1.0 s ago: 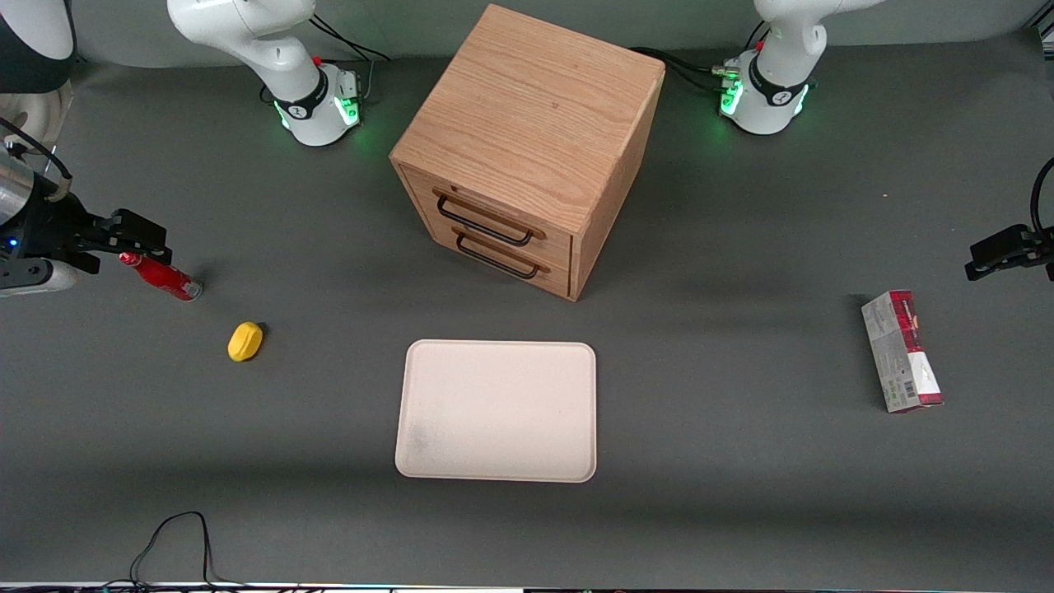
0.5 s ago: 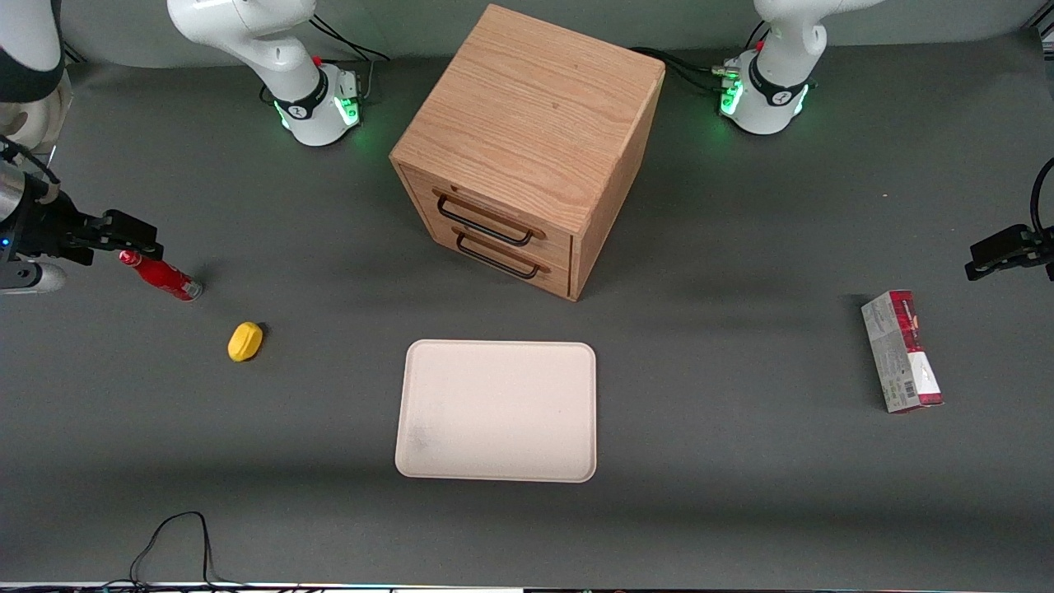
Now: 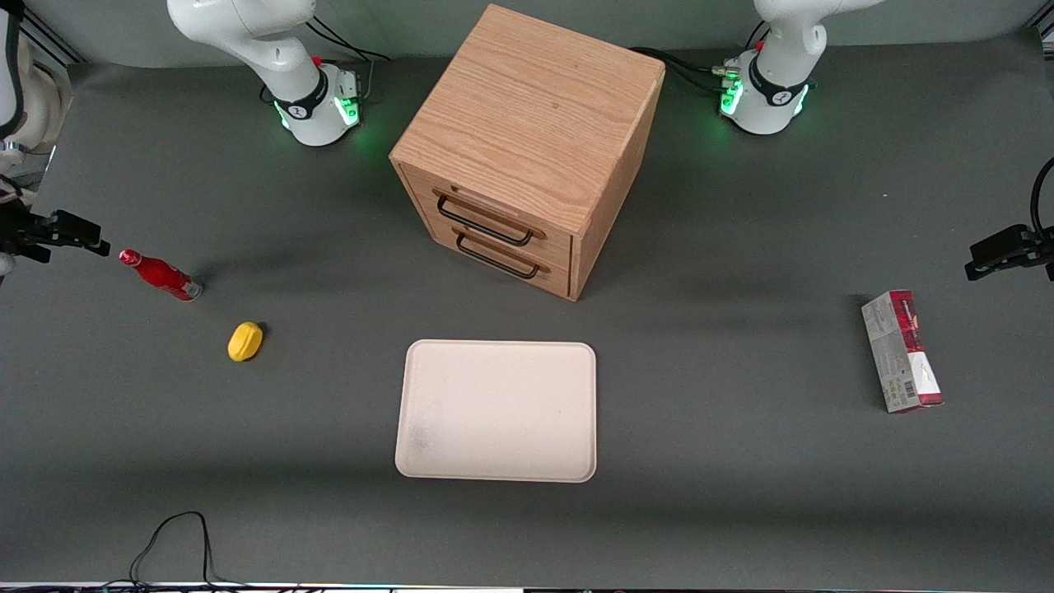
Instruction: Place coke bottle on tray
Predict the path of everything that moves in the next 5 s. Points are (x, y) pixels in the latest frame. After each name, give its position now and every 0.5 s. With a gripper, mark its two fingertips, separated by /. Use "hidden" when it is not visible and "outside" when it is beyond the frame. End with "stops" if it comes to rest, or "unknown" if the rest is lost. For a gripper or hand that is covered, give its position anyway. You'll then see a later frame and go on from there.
red coke bottle: (161, 275) (161, 275) (161, 275) (161, 277) (161, 282) (161, 287) (130, 308) (185, 326) (320, 355) (403, 413) (417, 430)
gripper: (53, 258)/(107, 252) (91, 262)/(137, 253) (105, 266)/(151, 257) (114, 268)/(158, 258) (135, 268)/(150, 265) (132, 279)/(147, 276) (89, 300)/(108, 297) (136, 319)/(158, 317) (286, 336)/(309, 335) (378, 407)/(397, 407) (398, 427)/(416, 427)

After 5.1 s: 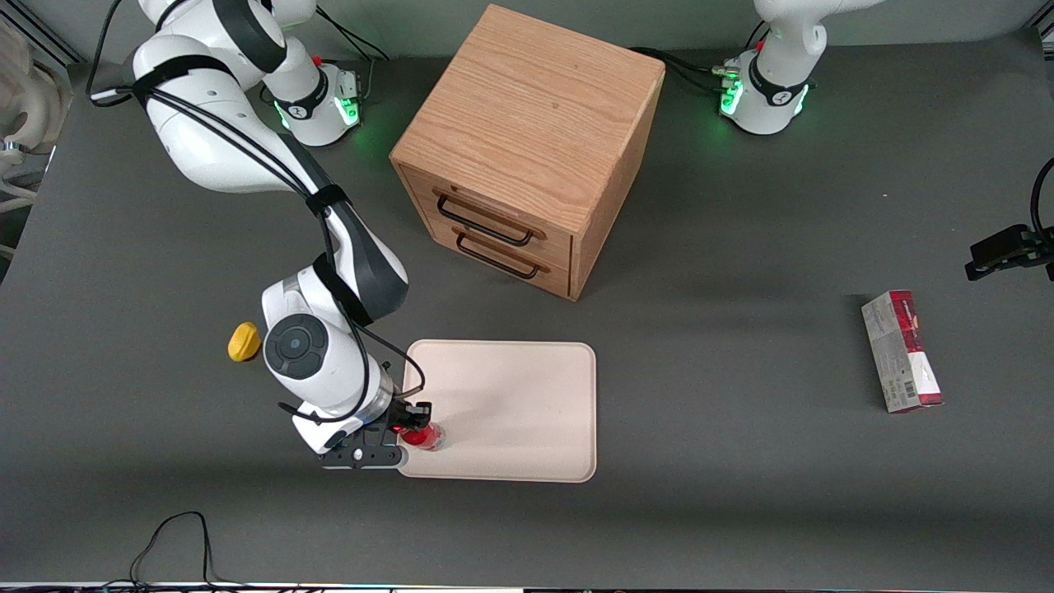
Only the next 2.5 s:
gripper: (399, 428)/(416, 428) (396, 432)/(424, 431) (372, 435)/(424, 433) (264, 394)/(325, 390) (138, 302)/(198, 300) (80, 249)/(136, 246)

